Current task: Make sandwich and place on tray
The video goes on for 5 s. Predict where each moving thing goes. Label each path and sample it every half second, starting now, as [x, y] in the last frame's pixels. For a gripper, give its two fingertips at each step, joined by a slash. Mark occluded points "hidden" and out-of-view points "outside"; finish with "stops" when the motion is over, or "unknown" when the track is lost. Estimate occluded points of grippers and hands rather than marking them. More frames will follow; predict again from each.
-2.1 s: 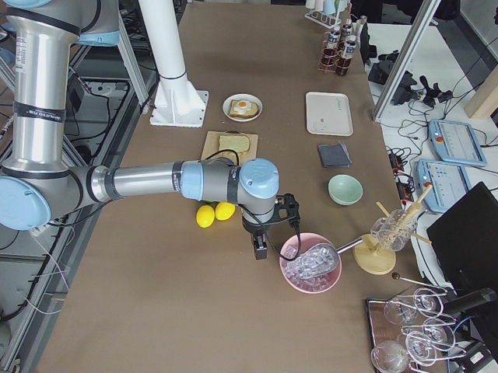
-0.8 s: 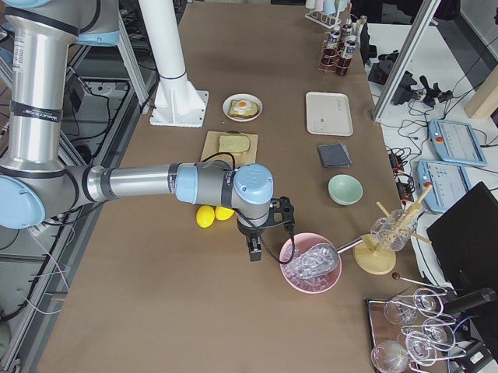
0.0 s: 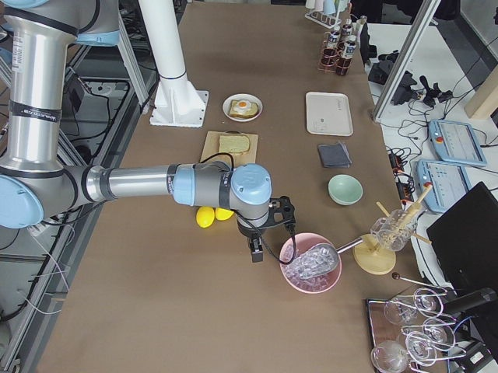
robot's right gripper: [251, 228]/[256, 256] [251, 229]/[256, 257] [249, 230]/[255, 258] [249, 218]/[255, 245] [254, 190]/[258, 216] [248, 159]/[249, 181] [240, 140]/[240, 159] [236, 142]/[236, 158] [234, 144]/[234, 158] [235, 150]/[235, 151] [240, 134]/[240, 136]

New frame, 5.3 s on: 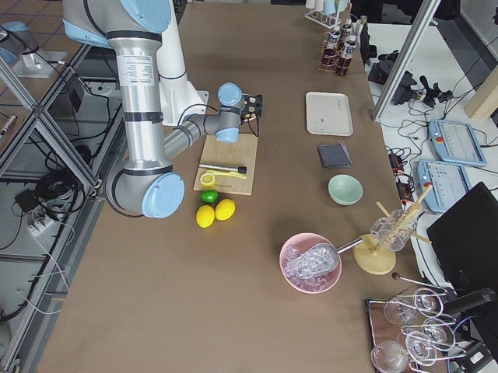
plain bread slice: hidden [242, 108] [243, 106] [243, 106] [243, 106] [243, 106] [243, 106] [243, 106] [243, 106] [243, 106] [255, 103]
round white plate: [242, 107] [242, 107] [242, 107] [242, 107] [242, 107] [242, 107] [242, 107] [242, 107] [242, 107] [242, 107] [253, 105]
bread slice with fried egg: [243, 109] [243, 109] [243, 109] [243, 109] [243, 109] [243, 109] [243, 109] [243, 109] [243, 109] [243, 109] [255, 106]
robot's left gripper: outside outside outside outside [273, 15]/[273, 18] [268, 37]/[268, 40] [258, 61]/[258, 66] [249, 85]/[249, 91] [242, 95]/[242, 98] stops
robot's right gripper: [244, 115]/[244, 116] [243, 99]/[243, 100] [242, 100]/[242, 102] [249, 95]/[245, 110] [265, 104]/[259, 122] [274, 130]/[270, 151] [269, 160]/[267, 183] [263, 169]/[261, 193] stops

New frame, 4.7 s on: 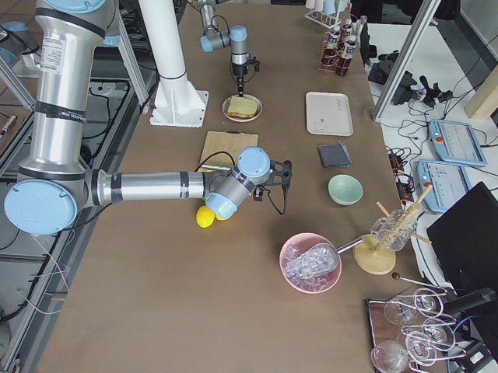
plain bread slice: [243, 106] [261, 101] [293, 99] [320, 103] [330, 106] [333, 109] stops
round white plate: [242, 107] [260, 103] [291, 102] [317, 105] [327, 108] stops
bread slice with fried egg: [243, 109] [261, 105] [293, 103] [320, 107] [330, 110] stops
robot's left gripper: [240, 98]/[240, 98] [250, 95]/[250, 95] [278, 93]/[278, 93] [304, 99]/[305, 99] [315, 102]/[315, 102] [312, 91]/[320, 93] [306, 63]/[312, 66] [298, 31]/[298, 37] [291, 6]/[287, 13] outside/[282, 4] outside
robot's right gripper: [262, 169]/[260, 193] [262, 169]/[260, 192] [263, 168]/[261, 191] [264, 166]/[262, 190] [266, 165]/[264, 189] [267, 164]/[265, 188] [270, 167]/[268, 191] [274, 173]/[272, 197] [278, 188]/[278, 214] [278, 217]/[281, 242] [280, 226]/[286, 254]

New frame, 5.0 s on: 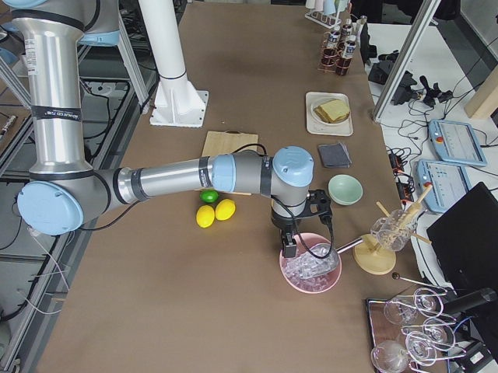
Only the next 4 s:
robot's right gripper: [280, 226]/[286, 254] [277, 228]/[283, 256] [273, 229]/[278, 257] [268, 229]/[272, 258] [263, 230]/[265, 259] [256, 226]/[258, 255] stops

